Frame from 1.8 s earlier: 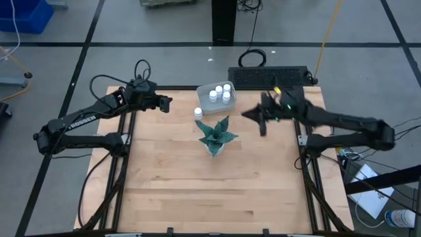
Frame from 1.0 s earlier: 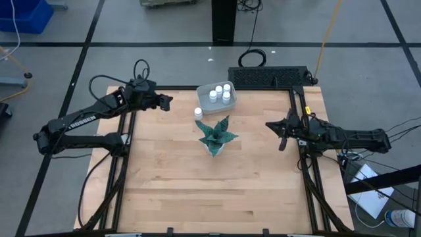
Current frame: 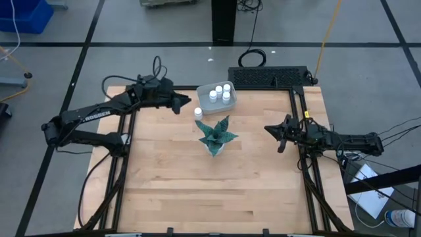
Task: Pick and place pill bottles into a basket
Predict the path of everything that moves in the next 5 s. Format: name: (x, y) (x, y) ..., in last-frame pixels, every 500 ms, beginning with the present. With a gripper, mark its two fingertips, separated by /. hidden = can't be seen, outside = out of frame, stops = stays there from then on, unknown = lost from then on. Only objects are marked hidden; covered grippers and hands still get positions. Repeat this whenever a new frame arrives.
white pill bottle: (198, 114) (198, 114) (198, 114) (198, 114) (198, 114) (198, 114) (198, 114) (193, 107) (203, 92) (208, 98) (211, 103)
robot's left gripper: (188, 96)/(191, 99) (184, 102)/(189, 108) (187, 107)/(191, 117) (194, 107)/(197, 118) (197, 106)/(201, 117) (198, 105)/(202, 115) (199, 110)/(201, 114) (193, 102)/(195, 108) (200, 85)/(202, 90) (209, 96)/(211, 101) (212, 101)/(213, 107)

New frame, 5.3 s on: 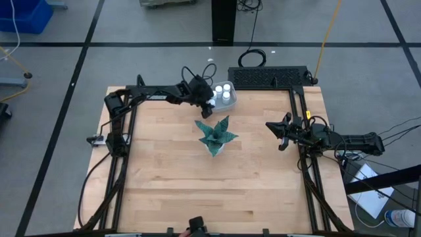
robot's left gripper: (211, 100)/(214, 107) (206, 96)/(210, 103) (194, 114)/(194, 115) (172, 136)/(172, 137) (169, 144)/(168, 147) (163, 138)/(163, 141) stops

